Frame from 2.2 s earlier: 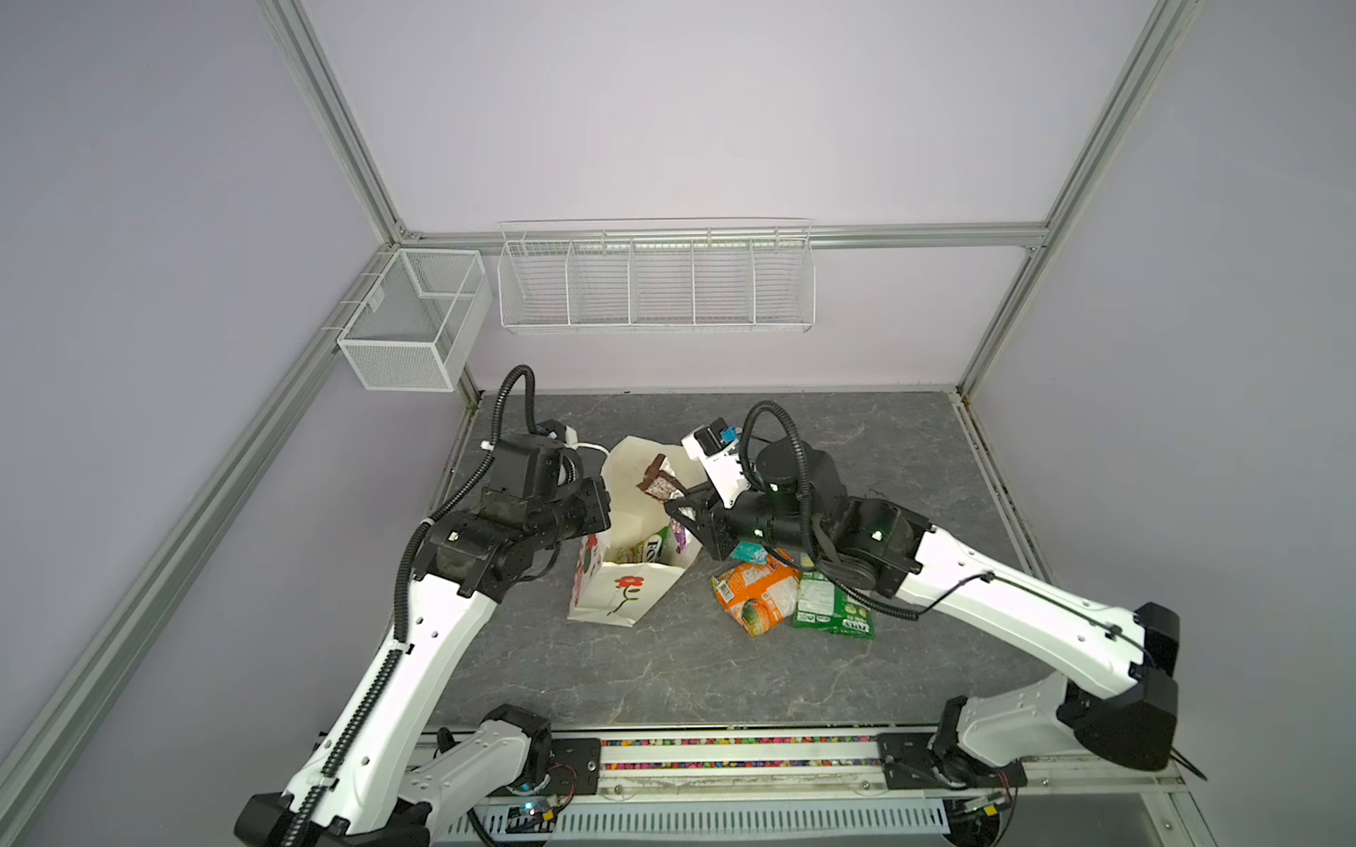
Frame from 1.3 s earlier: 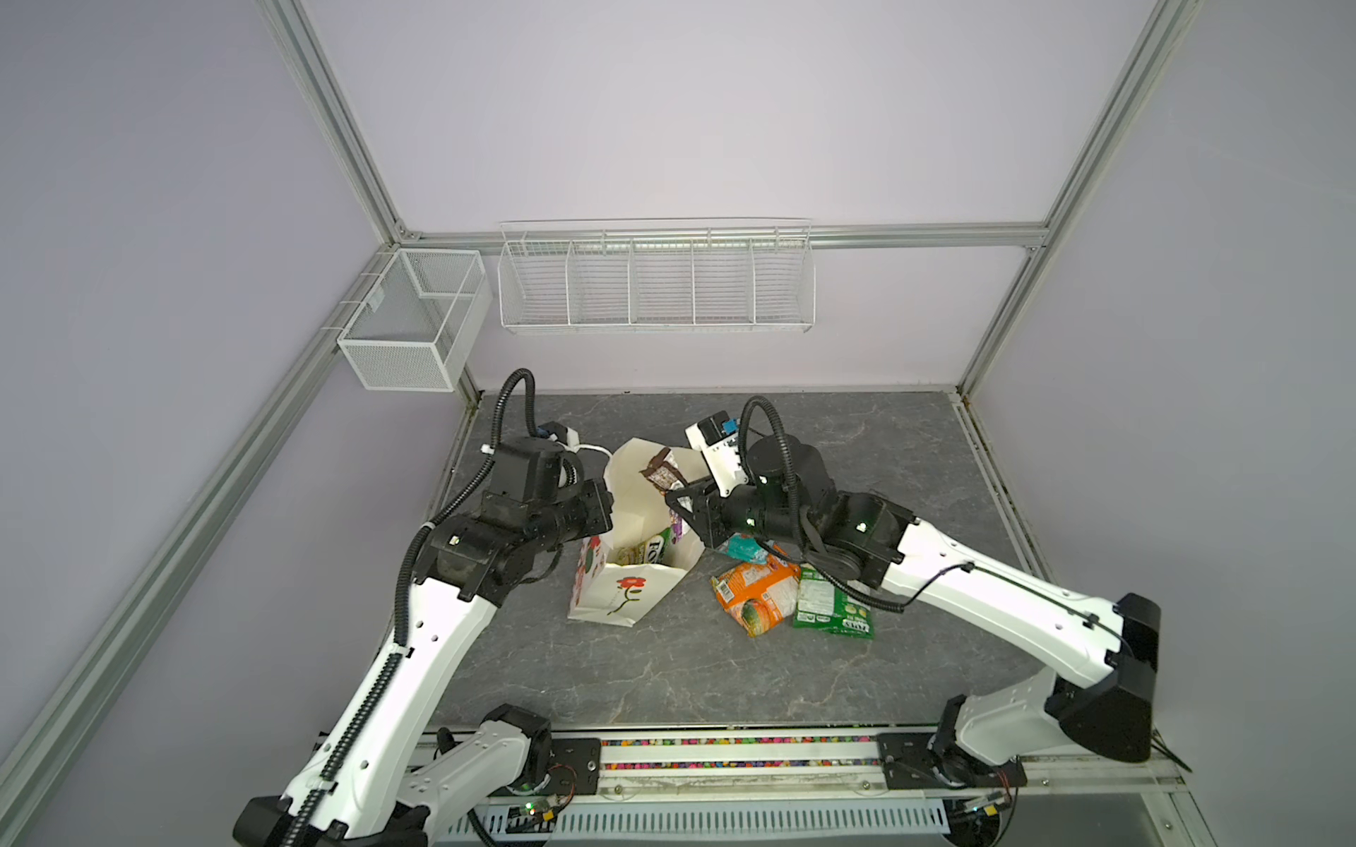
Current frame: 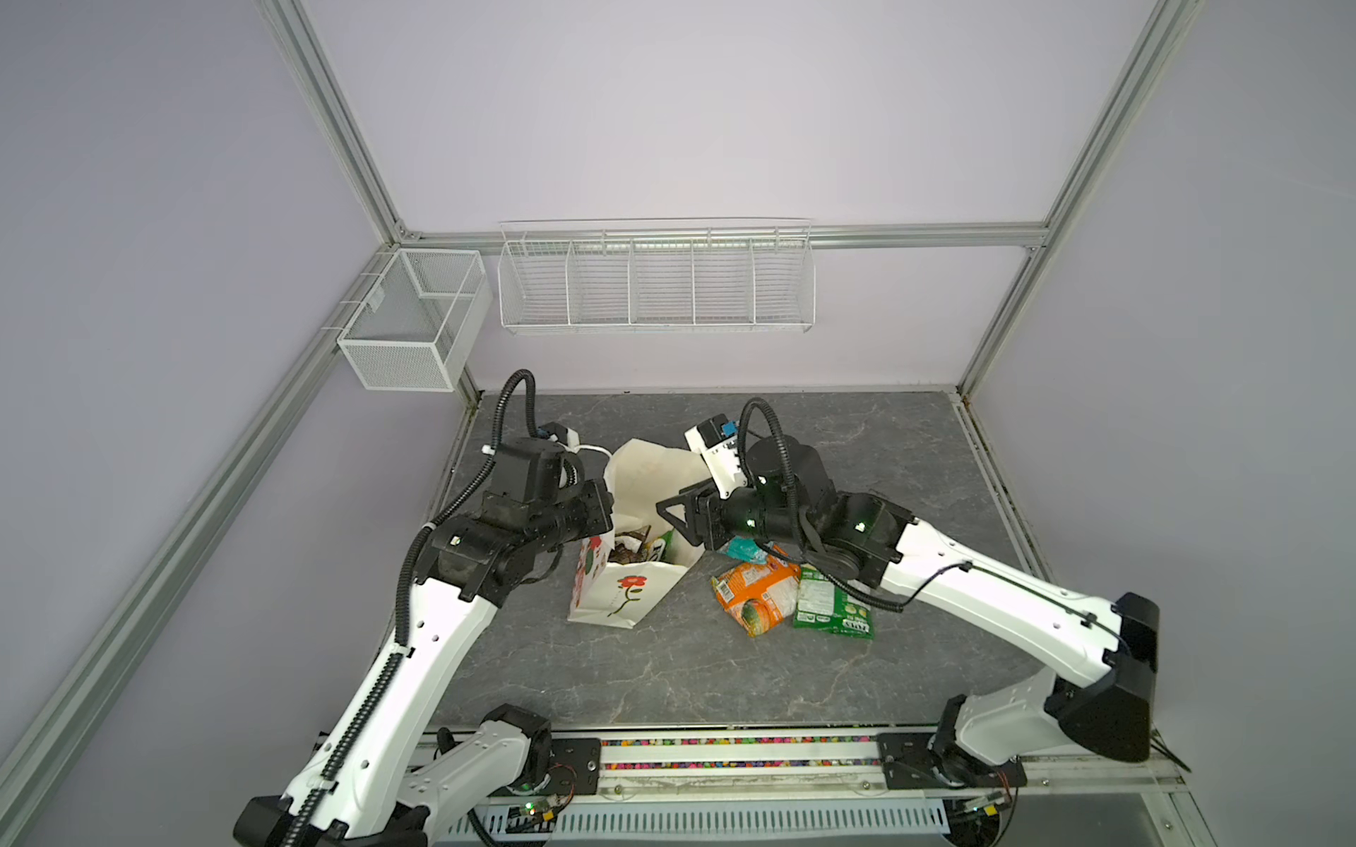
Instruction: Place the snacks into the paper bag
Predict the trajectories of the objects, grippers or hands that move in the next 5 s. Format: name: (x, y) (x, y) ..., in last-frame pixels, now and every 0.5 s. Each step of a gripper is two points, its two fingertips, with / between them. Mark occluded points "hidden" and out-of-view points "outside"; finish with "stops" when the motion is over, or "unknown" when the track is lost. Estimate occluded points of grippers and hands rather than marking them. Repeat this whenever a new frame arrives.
right gripper: (672, 495)/(655, 506) (688, 503)/(672, 511) (732, 494)/(715, 501) (790, 485)/(773, 489) (818, 495)/(799, 500) (835, 512)/(809, 523) (854, 532)/(827, 549) (864, 555)/(839, 578) (867, 567)/(843, 591) (862, 572)/(837, 595) (859, 587)/(843, 601)

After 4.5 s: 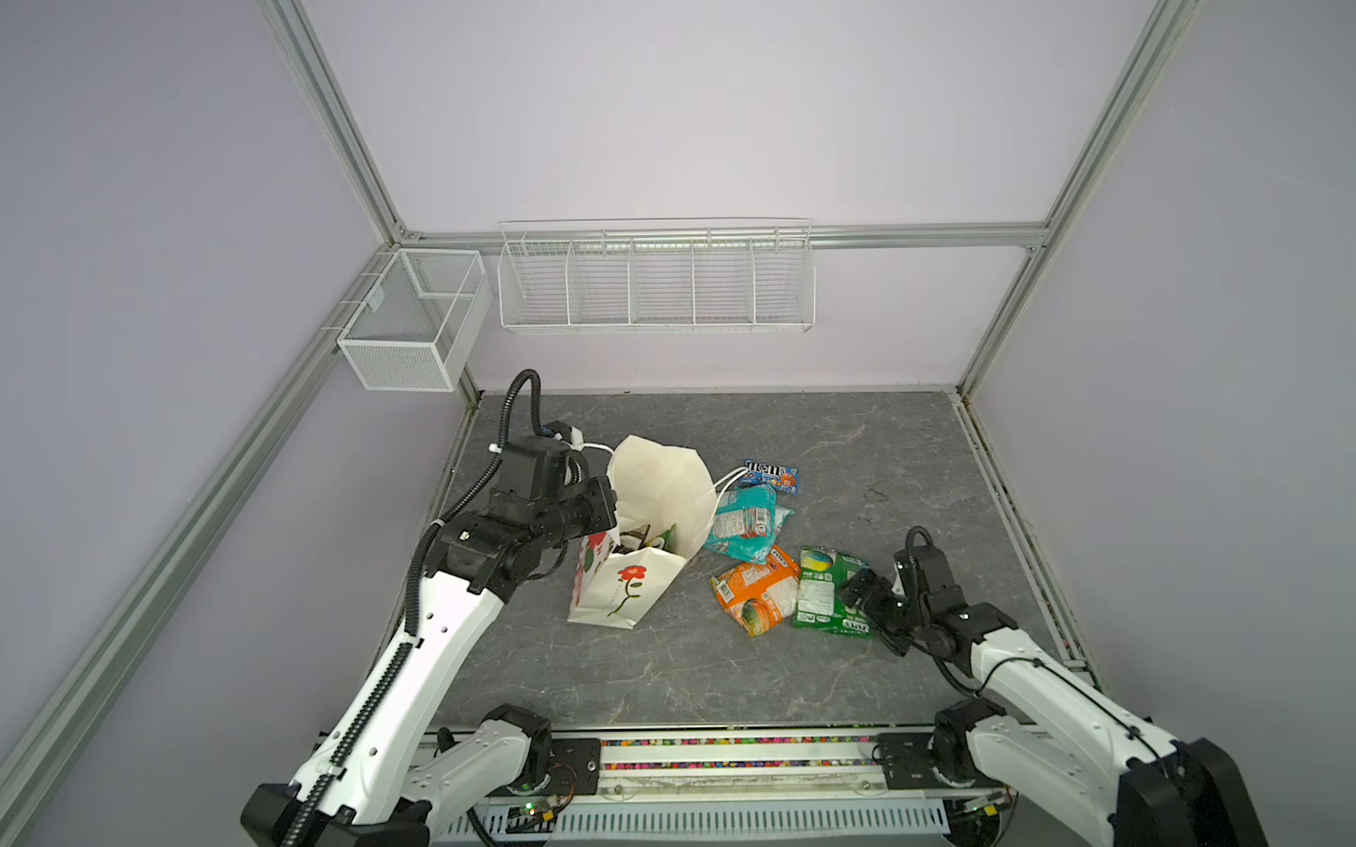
green snack bag: (835, 593) (830, 588) (830, 585) (831, 583) (832, 582) (836, 579) (841, 567) (837, 559) (831, 546) (834, 536) (835, 529)
right gripper: (862, 572)/(837, 595) (859, 587)/(843, 601) (858, 596)/(849, 603) (858, 592)/(850, 598) (858, 587)/(850, 594) (858, 581)/(851, 587) (858, 567)/(852, 574) (852, 559)/(845, 565) (847, 546)/(841, 553) (849, 537)/(844, 544) (850, 529)/(845, 535)

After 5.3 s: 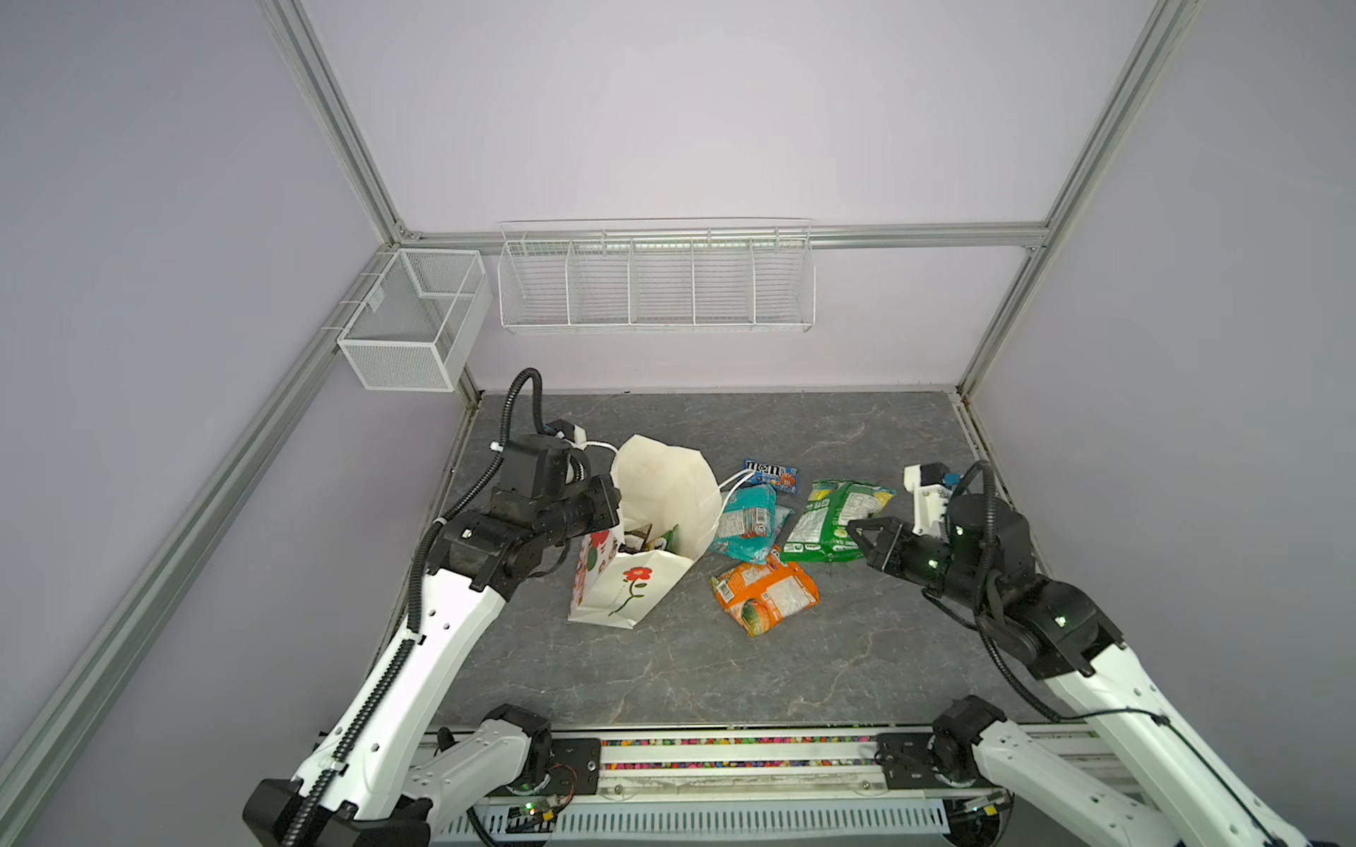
green snack bag: (835, 523) (833, 519) (823, 507) (807, 502) (789, 497) (766, 495) (749, 493) (733, 492) (721, 497) (711, 499) (702, 502)
right gripper: (850, 521)/(845, 527) (847, 517)/(843, 523) (840, 507)/(835, 513) (827, 504)/(822, 510) (811, 501)/(806, 507) (786, 495)/(782, 501) (766, 490)/(762, 497) (747, 488)/(743, 494) (732, 491)/(728, 497) (722, 492)/(717, 499) (713, 494)/(708, 500)

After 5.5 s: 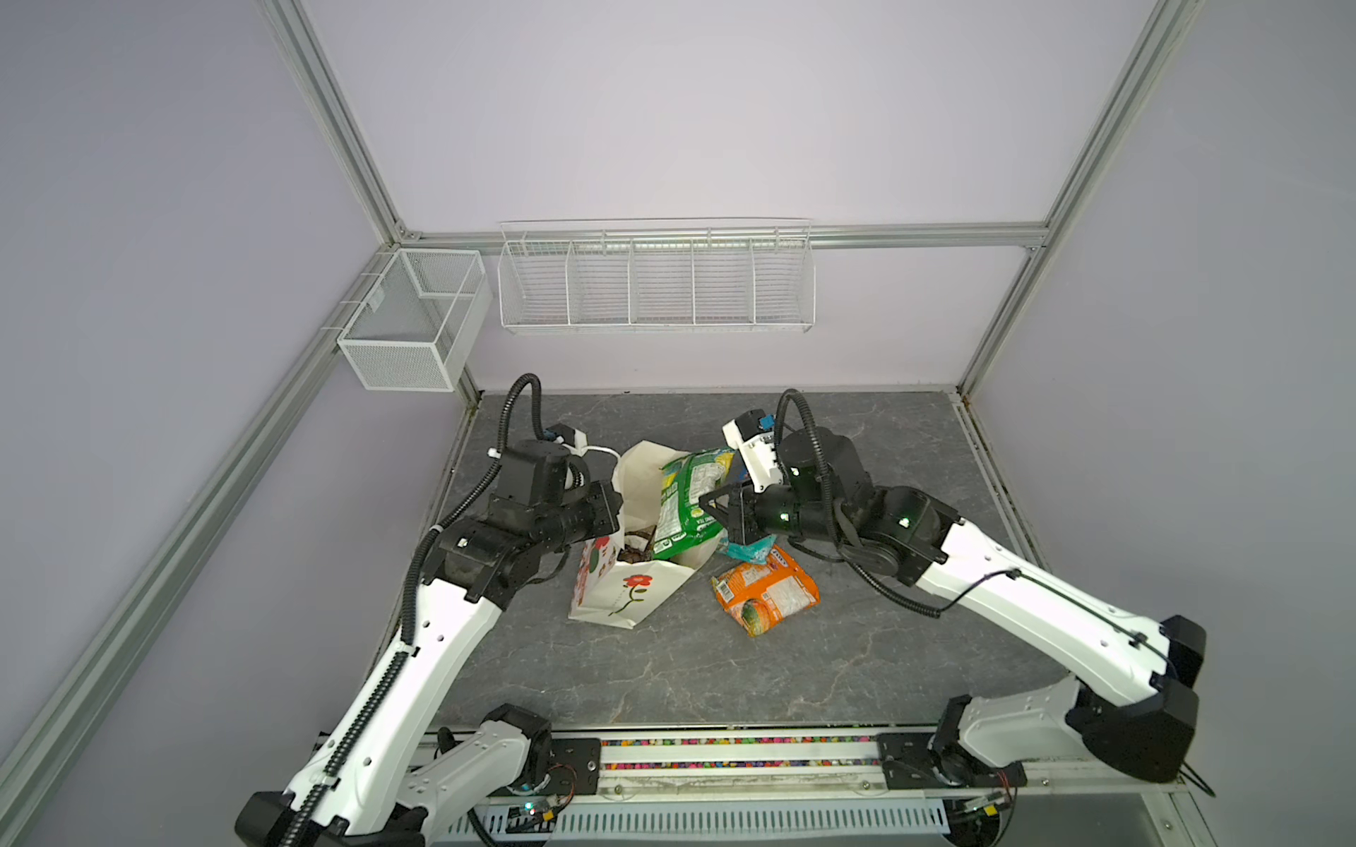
green snack bag: (693, 504) (687, 506) (681, 507) (672, 509) (660, 529) (656, 543) stops
right gripper: (703, 495)/(699, 502) (696, 497)/(692, 504) (689, 498)/(685, 504) (680, 499)/(676, 505) (668, 498)/(656, 509) (670, 494)/(653, 506) (689, 492)/(672, 502) (725, 492)/(710, 500) (765, 491)/(750, 502) (790, 498)/(773, 508) (801, 510)/(784, 523)

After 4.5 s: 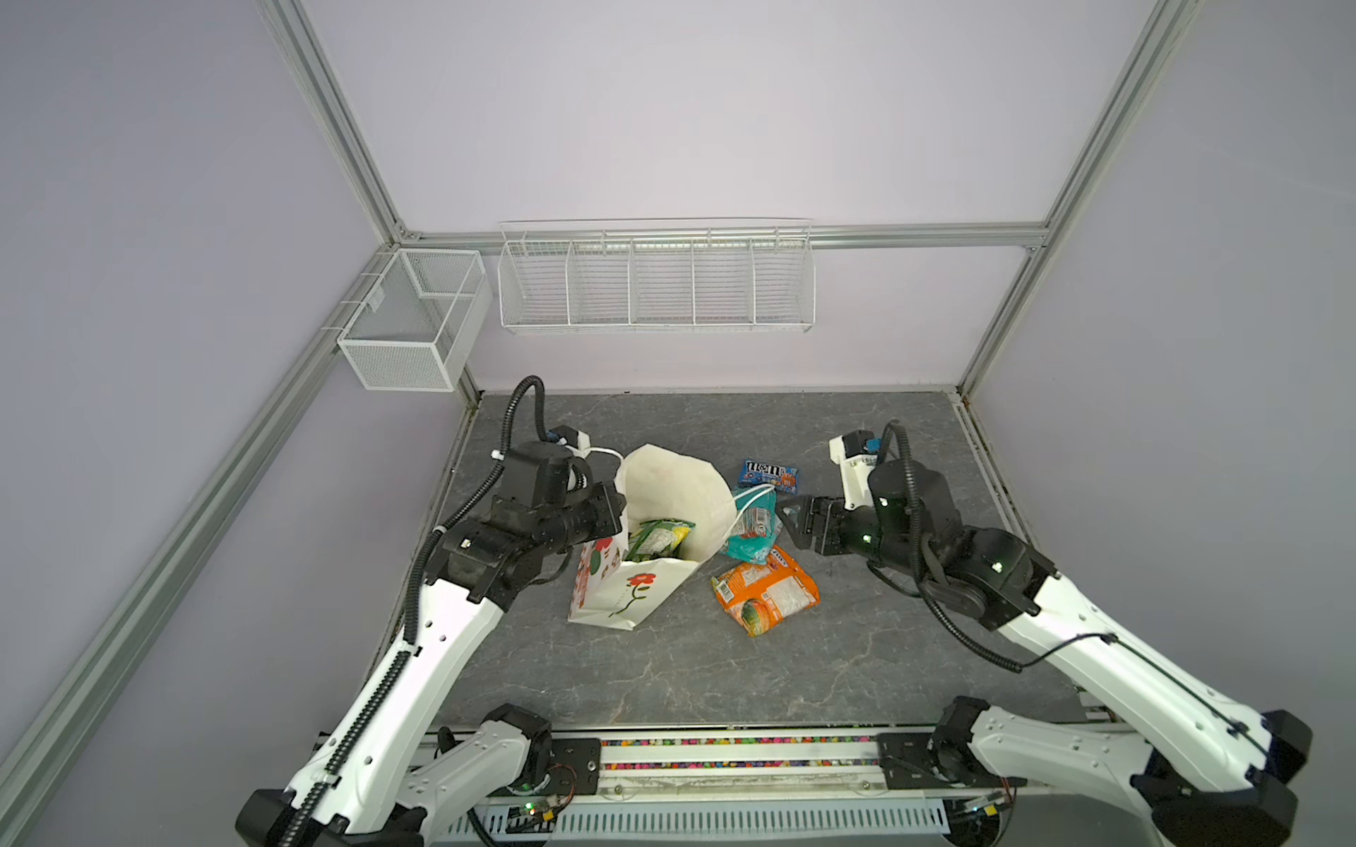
right gripper: (790, 498)/(773, 508) (801, 510)/(784, 523) (807, 517)/(790, 534) (814, 534)/(796, 555) (818, 546)/(798, 570) (818, 554)/(796, 578) (814, 563)/(795, 583) (810, 573)/(797, 587) (806, 582)/(799, 592) (806, 581)/(800, 589) (807, 573)/(801, 580)

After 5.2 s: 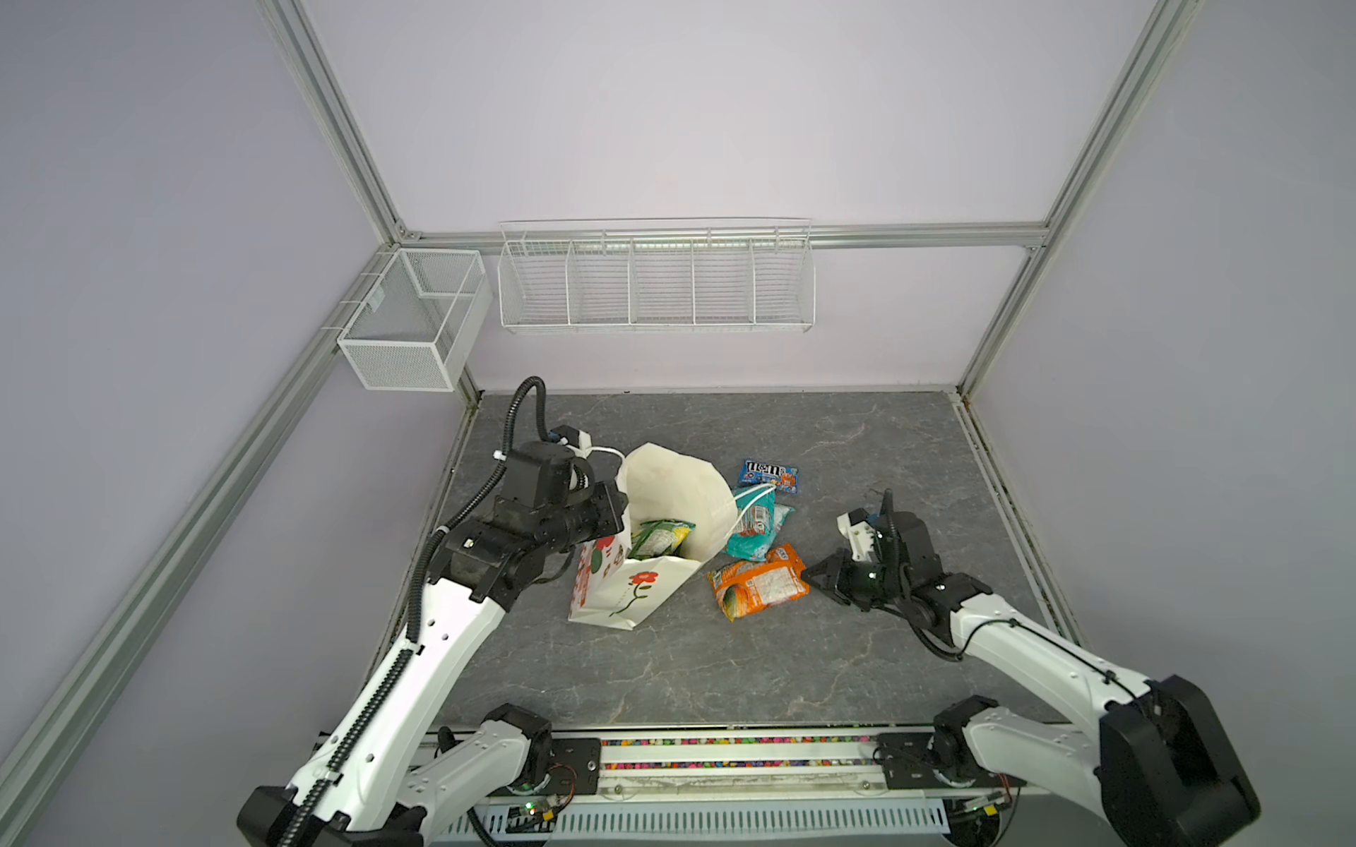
orange snack bag: (761, 582) (767, 580) (778, 576) (786, 574) (800, 568) (799, 553) (788, 531) (786, 523) (790, 515) (786, 498) (781, 490)
right gripper: (807, 570)/(801, 576) (807, 561)/(803, 567) (811, 555)/(807, 561) (814, 553)/(809, 559) (815, 545)/(811, 551) (813, 530)/(808, 536) (807, 510)/(803, 515) (797, 500)/(794, 506) (794, 493)/(792, 500) (799, 474)/(797, 481) (790, 468)/(788, 474)

